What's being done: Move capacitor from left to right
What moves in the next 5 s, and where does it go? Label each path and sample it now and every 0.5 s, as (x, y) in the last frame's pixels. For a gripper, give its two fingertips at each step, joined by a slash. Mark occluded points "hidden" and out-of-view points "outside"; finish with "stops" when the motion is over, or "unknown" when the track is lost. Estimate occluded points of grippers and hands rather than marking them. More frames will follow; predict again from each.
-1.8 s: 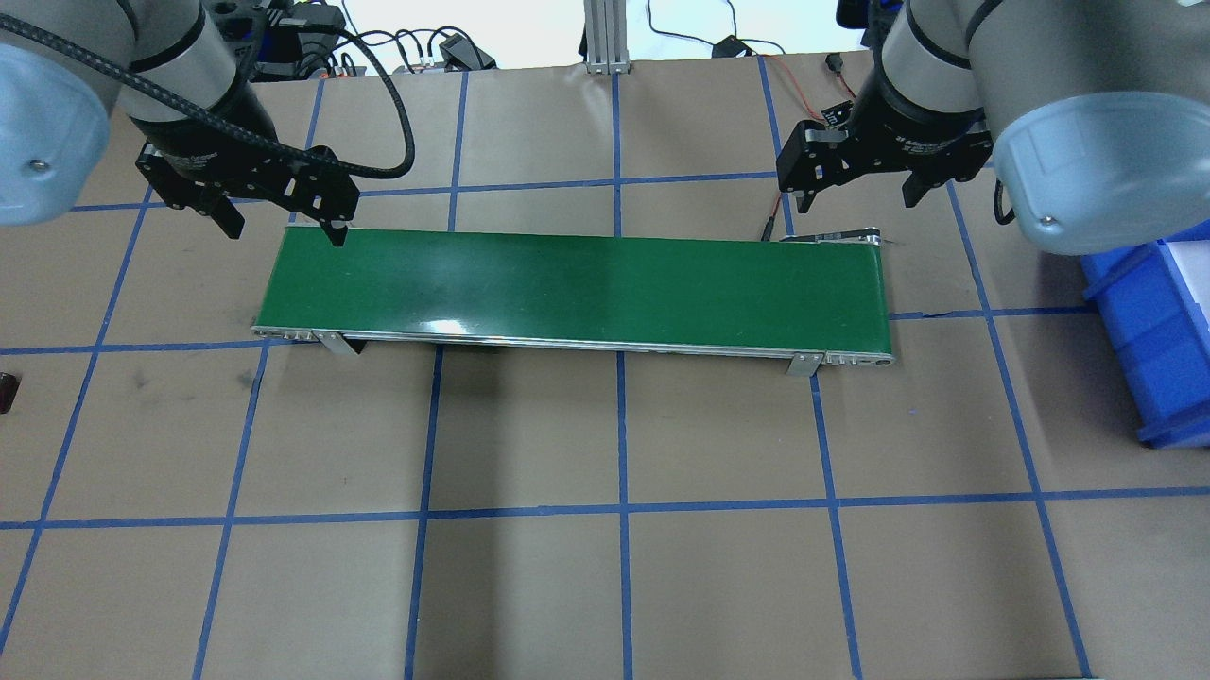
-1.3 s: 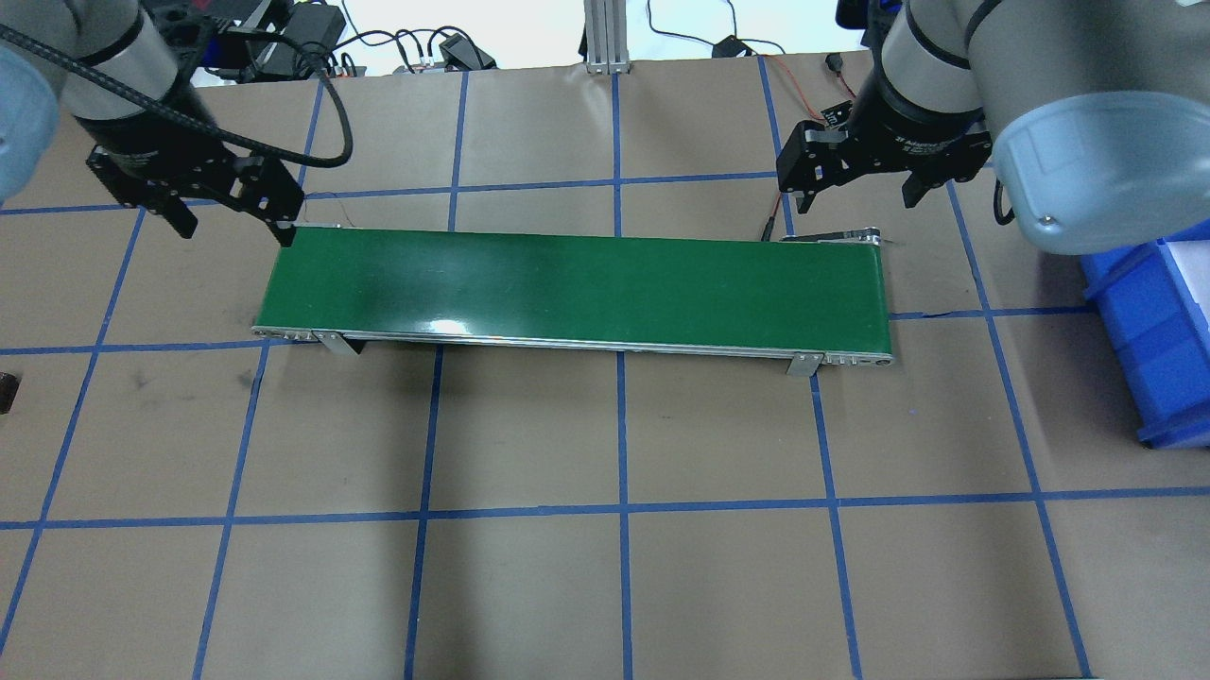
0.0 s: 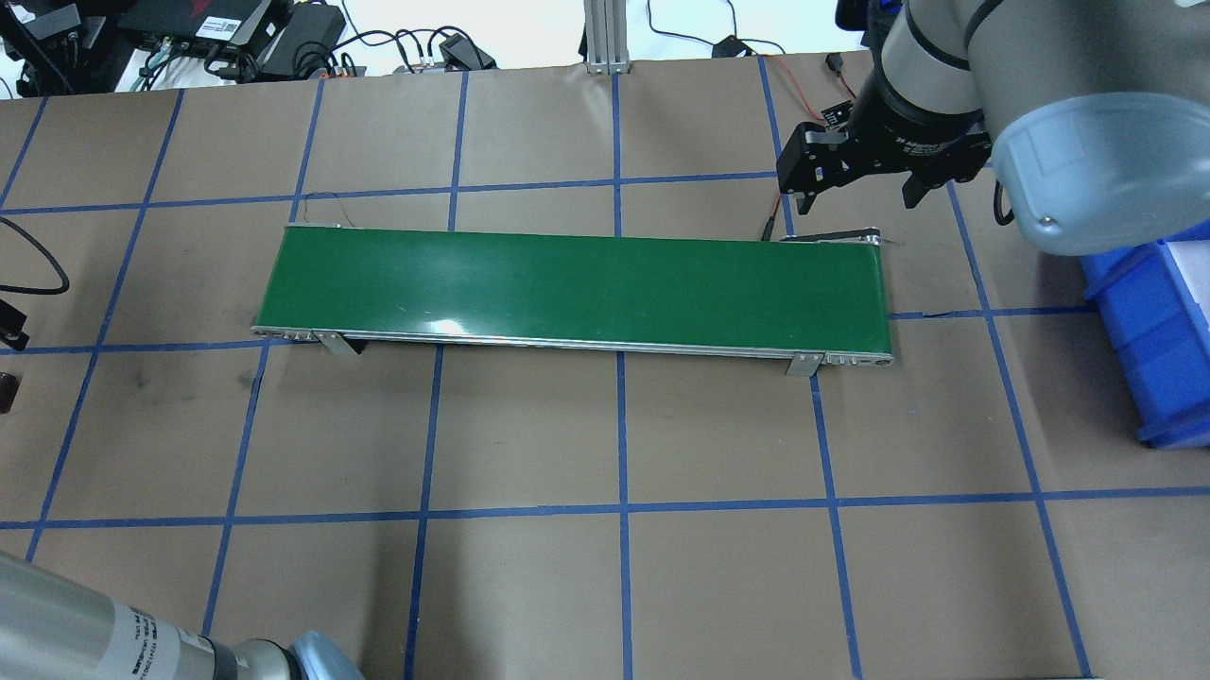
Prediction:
dark cylindrical capacitor: (6, 393) (6, 393) (6, 393) (6, 393) (4, 394) (4, 395) (4, 395) (4, 396) (5, 396) (16, 385) (72, 323)
robot's left gripper: outside/(19, 346) outside/(34, 382) outside/(41, 388) outside/(44, 393) outside/(26, 395) outside/(17, 394) outside/(20, 394) outside/(18, 395) outside/(15, 396) outside/(9, 396) (4, 346)/(27, 349)

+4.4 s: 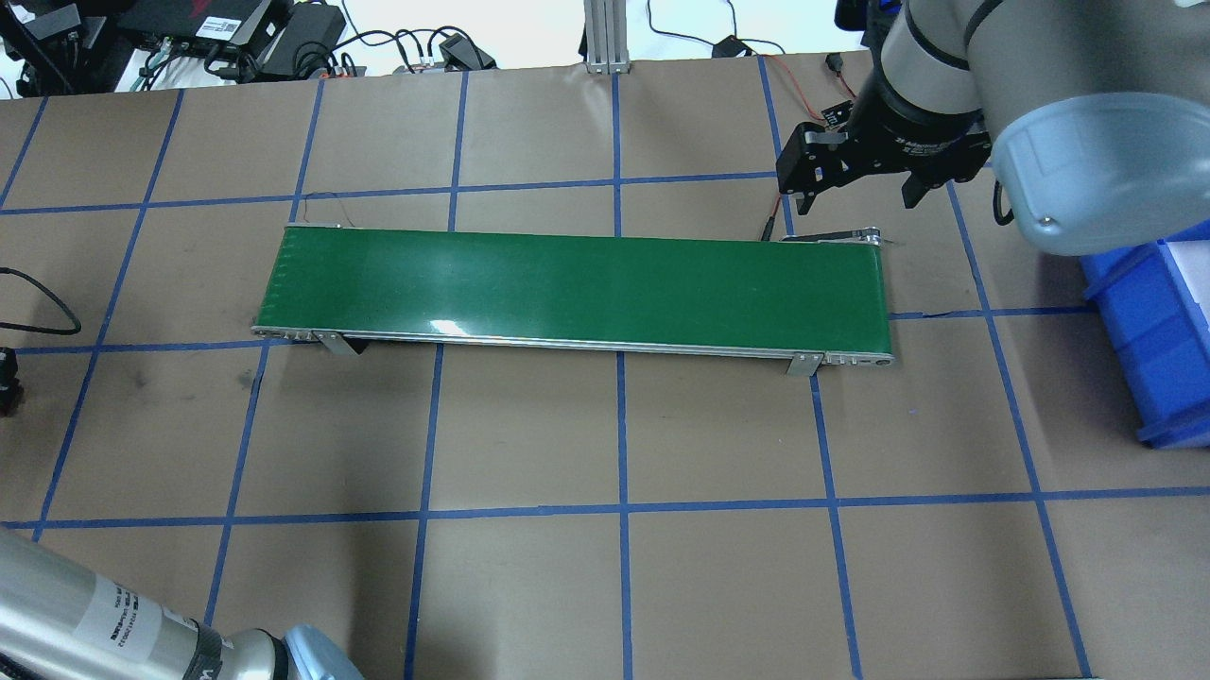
dark cylindrical capacitor: (6, 397) (61, 335) (117, 273) (175, 231) (238, 234) (286, 243) (302, 264) (321, 266) (358, 265) (381, 266) (419, 266)
robot's left gripper: outside/(9, 396) outside/(19, 364) (70, 260)/(93, 265) (177, 214)/(198, 221) (260, 220)/(280, 224) (281, 240)/(302, 241) (292, 259)/(313, 257) (262, 237)/(327, 231) (235, 202)/(319, 199) (228, 215)/(318, 211) (230, 218)/(320, 214)
robot's right gripper: (803, 202)/(901, 197) (803, 202)/(901, 197) (803, 202)/(901, 196) (803, 202)/(901, 197) (803, 202)/(901, 197) (804, 204)/(901, 197) (803, 204)/(901, 198) (801, 205)/(896, 192) (789, 197)/(875, 183) (770, 213)/(848, 201) (761, 223)/(835, 213)

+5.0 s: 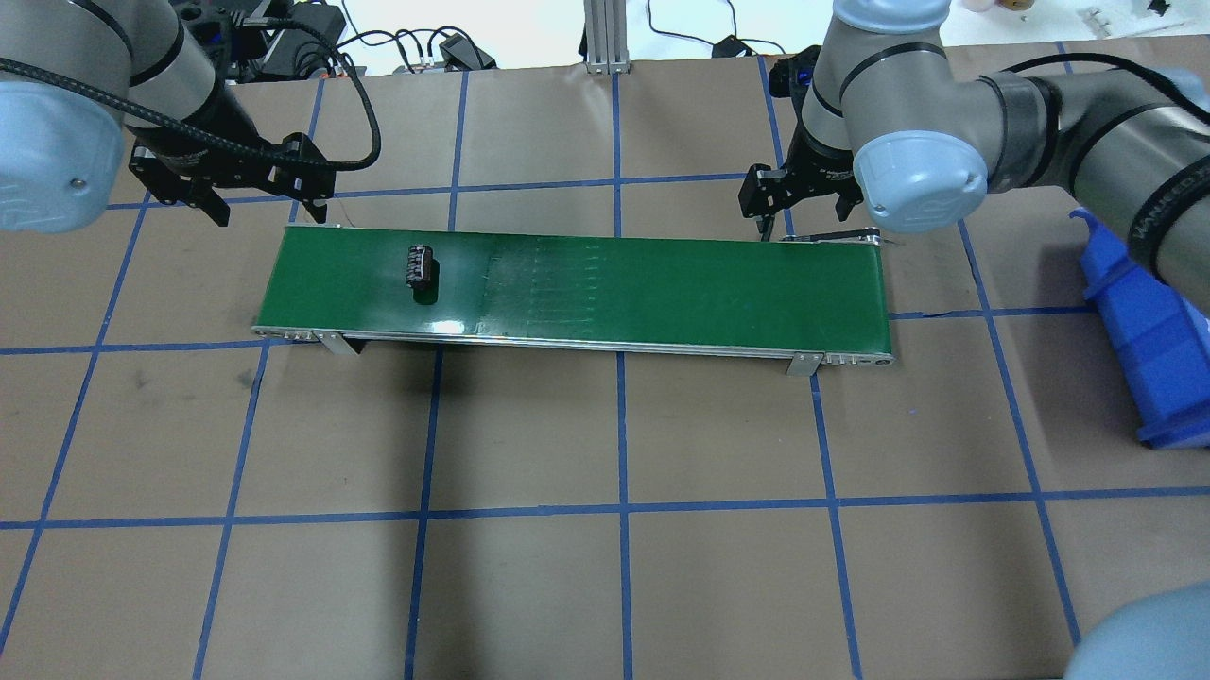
dark cylindrical capacitor: (420, 266) (446, 267) (476, 269) (512, 271) (545, 272) (578, 274) (607, 274) (640, 276) (672, 277) (704, 279) (737, 280)
robot's left gripper: (230, 218)/(320, 214) (232, 226)/(322, 221) (230, 229)/(320, 225) (232, 234)/(322, 230) (236, 246)/(325, 242) (236, 246)/(325, 242) (228, 244)/(318, 241) stops
robot's right gripper: (761, 224)/(835, 213) (742, 228)/(814, 224) (743, 213)/(811, 212) (737, 234)/(803, 235) (748, 263)/(815, 268) (732, 267)/(798, 276) (730, 269)/(796, 278) (730, 268)/(796, 277) (728, 256)/(794, 268) stops

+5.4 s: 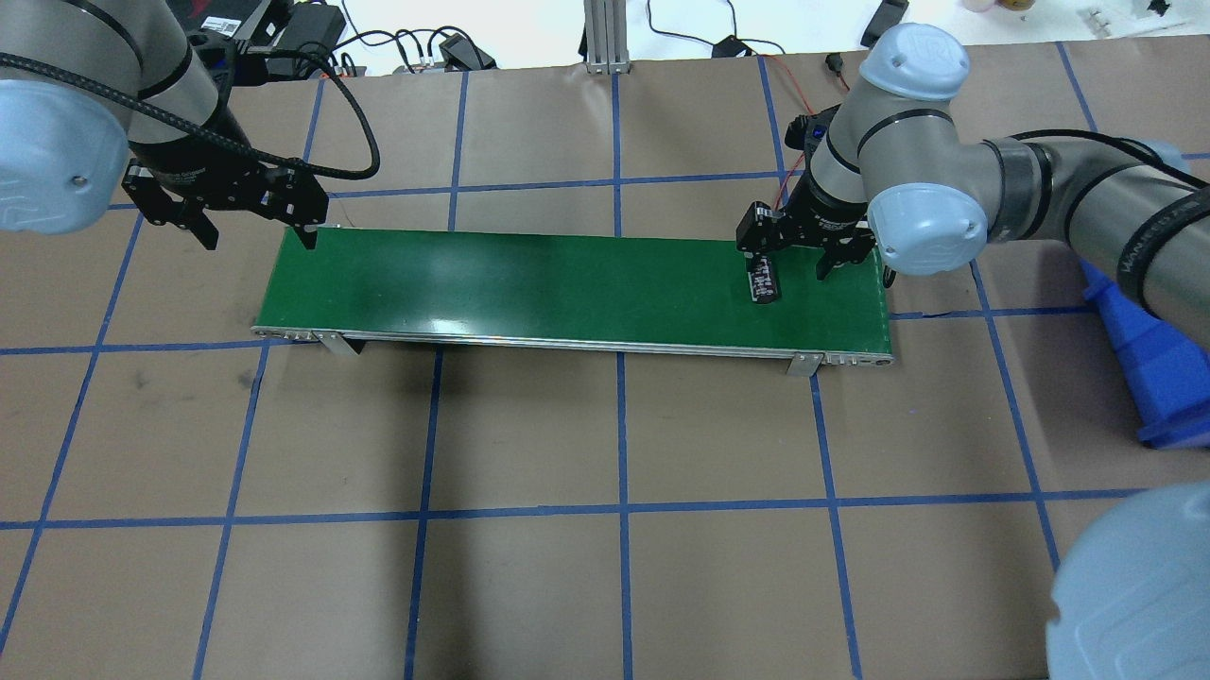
dark cylindrical capacitor: (762, 280) (794, 282) (818, 283) (906, 233) hidden hidden hidden (1206, 295) stops
robot's right gripper: (748, 263)/(814, 271) (763, 268)/(826, 271) (798, 283)/(823, 282) (857, 231)/(885, 228) (1050, 202)/(1080, 195) outside outside (1193, 301)/outside (1204, 253)/outside (1038, 222)/(1127, 204) (880, 239)/(975, 223)

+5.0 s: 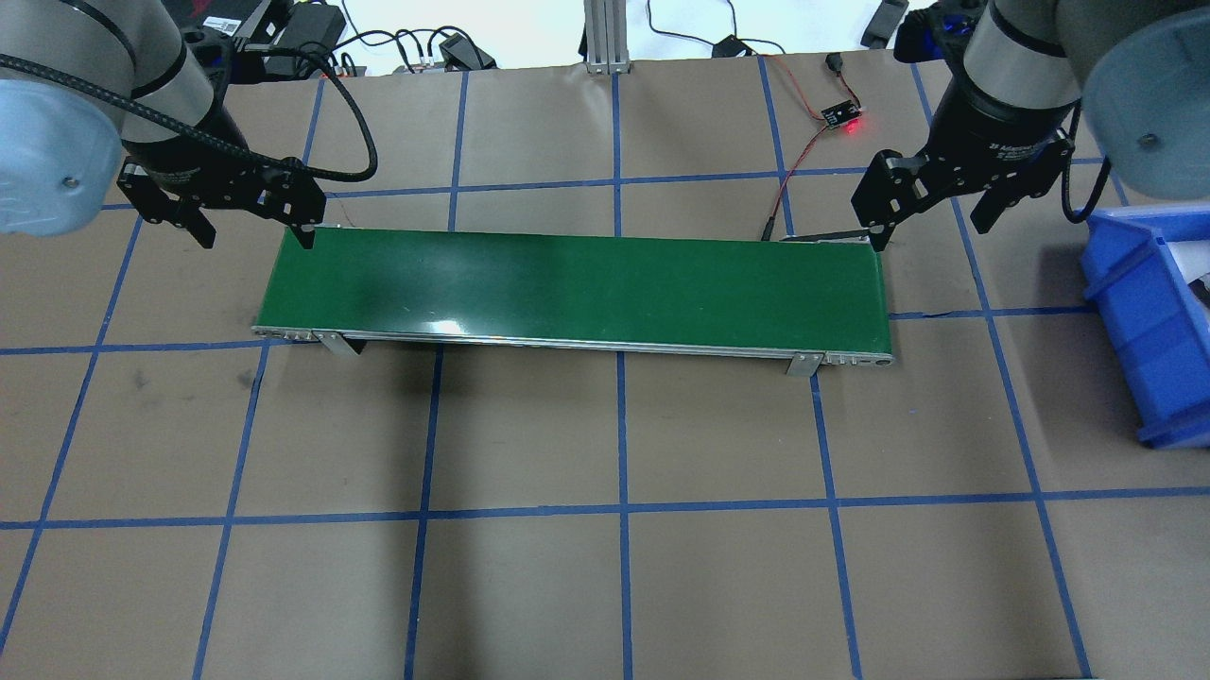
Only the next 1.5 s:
robot's left gripper: (216, 241)/(307, 241) (237, 235)/(329, 236) (266, 237)/(357, 242) (268, 239)/(359, 244)

